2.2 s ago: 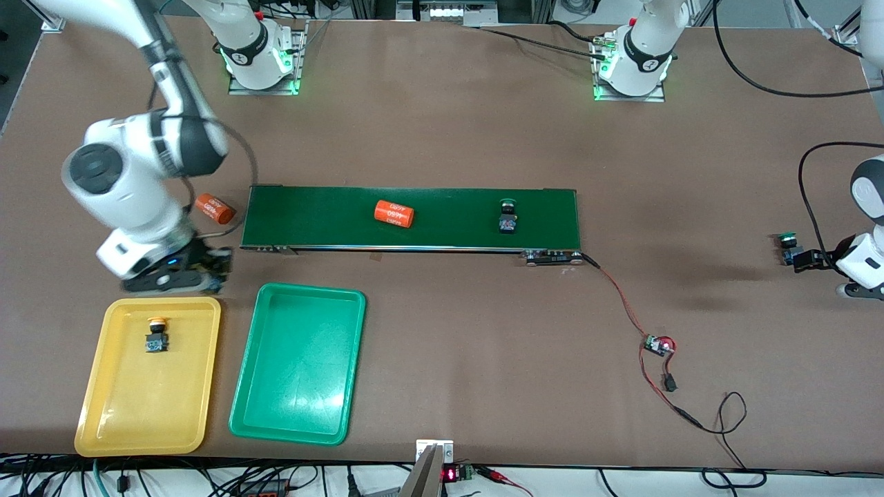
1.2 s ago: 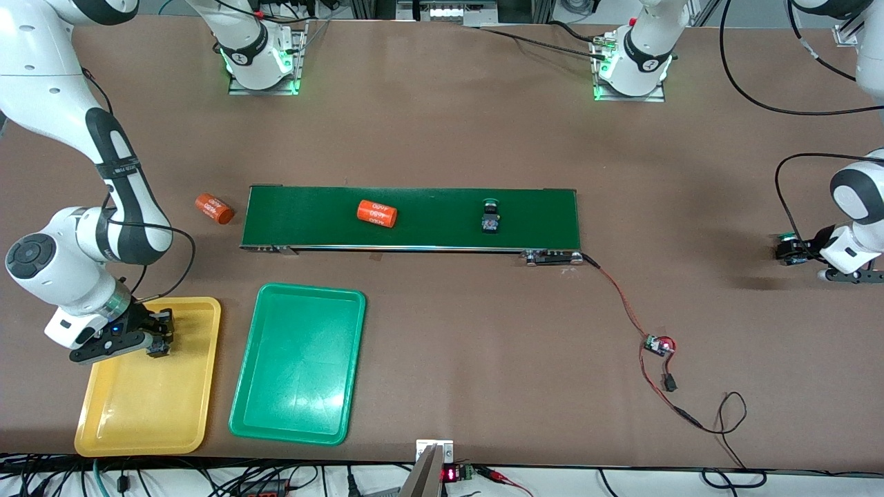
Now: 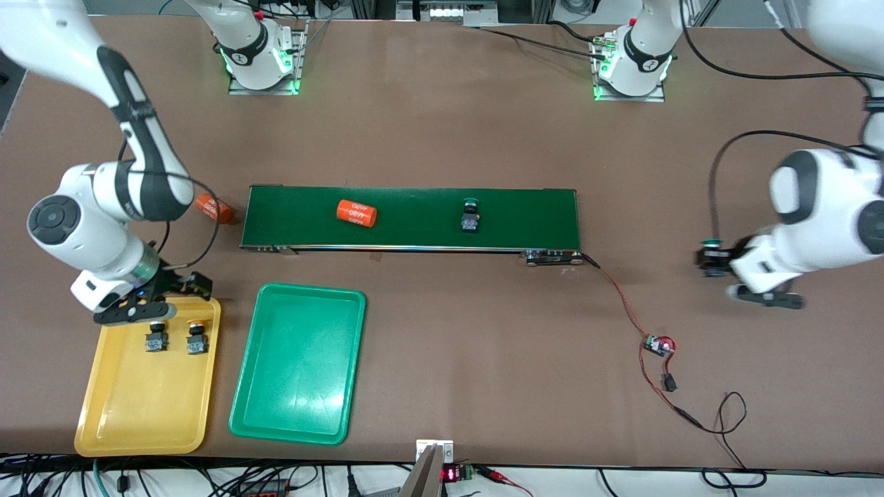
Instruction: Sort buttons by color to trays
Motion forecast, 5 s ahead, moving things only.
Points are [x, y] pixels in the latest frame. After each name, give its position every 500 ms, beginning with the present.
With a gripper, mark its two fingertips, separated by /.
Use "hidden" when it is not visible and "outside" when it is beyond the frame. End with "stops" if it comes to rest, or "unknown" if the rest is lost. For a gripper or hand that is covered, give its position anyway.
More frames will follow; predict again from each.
green push button: [470, 215] [461, 215] [453, 215] [446, 215] [437, 215] [430, 215] [422, 215] [415, 215] [407, 215] [399, 215] [392, 215]
green push button: [713, 257] [593, 229] [557, 218] [541, 215] [537, 215] [530, 215] [522, 215] [514, 215] [508, 215] [499, 215] [492, 215]
orange cylinder: [356, 213] [348, 213] [340, 213] [332, 213] [325, 213] hidden [308, 213] [300, 212] [294, 211] [285, 211] [278, 211]
robot's left gripper: [699, 266]/[716, 269] [581, 240]/[599, 241] [543, 225]/[559, 227] [533, 223]/[561, 224] [564, 227]/[603, 228] [659, 231]/[704, 234] [714, 223]/[763, 227] [744, 180]/[802, 185] [734, 146]/[792, 152] [712, 161]/[767, 165] [712, 180]/[765, 183]
robot's right gripper: [164, 303]/[206, 298] [216, 253]/[259, 253] [262, 220]/[303, 222] [300, 199]/[340, 202] [321, 204]/[360, 205] [333, 210]/[372, 209] stops

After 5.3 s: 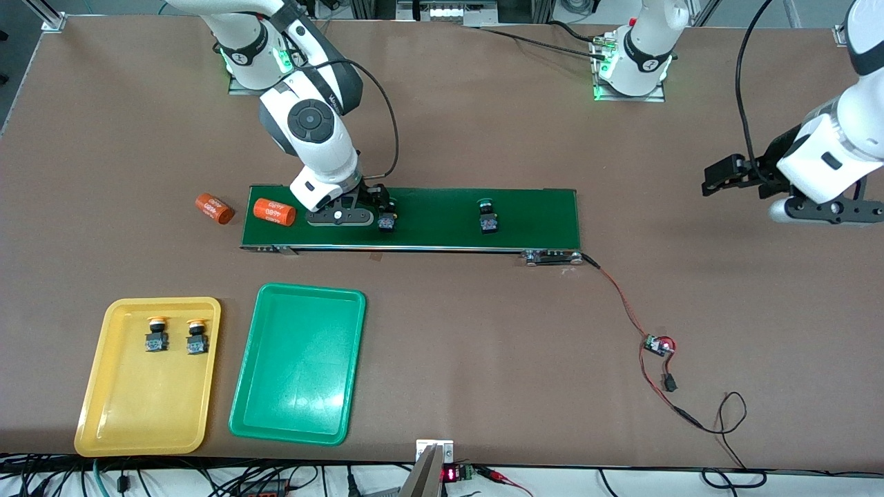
green push button: [387, 215] [378, 215] [371, 215] [363, 215] [356, 215] [348, 215] [333, 221] [300, 242] [265, 278] [265, 338] [292, 362]
green push button: [488, 215] [480, 215] [471, 215] [464, 215] [457, 215] [449, 215] [440, 215] [432, 215] [424, 215] [417, 215] [408, 215]
orange cylinder: [274, 211] [266, 211] [258, 211] [250, 211] [240, 212] [238, 204] [241, 194] [246, 190] [251, 186] hidden [251, 186]
robot's left gripper: [705, 191]/[757, 194] [720, 200]/[775, 196] [719, 196]/[774, 193] [716, 196]/[771, 192] [716, 196]/[770, 192] [715, 196]/[770, 192] [710, 199]/[765, 199] stops
robot's right gripper: [338, 210]/[376, 210] [330, 216]/[368, 218] [332, 221]/[369, 223] [332, 223]/[370, 225] [337, 207]/[374, 210] [334, 205]/[366, 208] [323, 211]/[344, 212] [320, 218]/[334, 219] [252, 276]/[267, 277] [268, 342]/[283, 340] [280, 353]/[302, 348]

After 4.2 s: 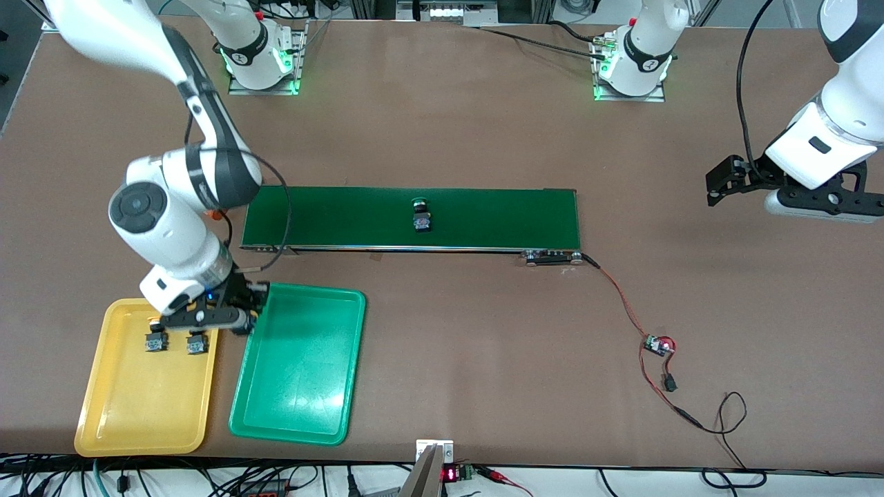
green push button: [245, 322] [279, 348] [292, 367] stops
green push button: [421, 215] [413, 215] [405, 215] [398, 215] [389, 215] [381, 215] [373, 215] [366, 215] [358, 215] [351, 215] [343, 215]
robot's right gripper: [243, 312]/[258, 311] [282, 349]/[295, 346] [275, 353]/[307, 345] [280, 317]/[320, 313] [298, 247]/[338, 247] [324, 208]/[363, 208] [334, 202]/[372, 199] [334, 209]/[372, 205] [333, 212]/[369, 209] [334, 212]/[370, 209] [338, 217]/[355, 216]

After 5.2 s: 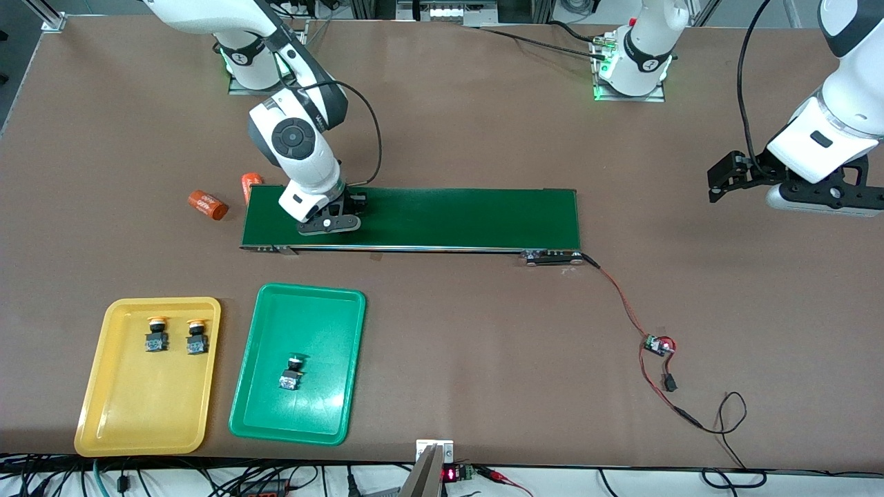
green push button: [340, 215] [317, 255] [305, 319] [320, 352] [333, 365] stops
robot's right gripper: [336, 219]/[352, 218] [311, 254]/[329, 253] [300, 324]/[318, 323] [313, 349]/[330, 347] [298, 348]/[335, 345] [265, 323]/[308, 320] [169, 253]/[220, 255] [117, 194]/[172, 197] [110, 148]/[165, 153] [85, 142]/[140, 149] [59, 142]/[114, 150]

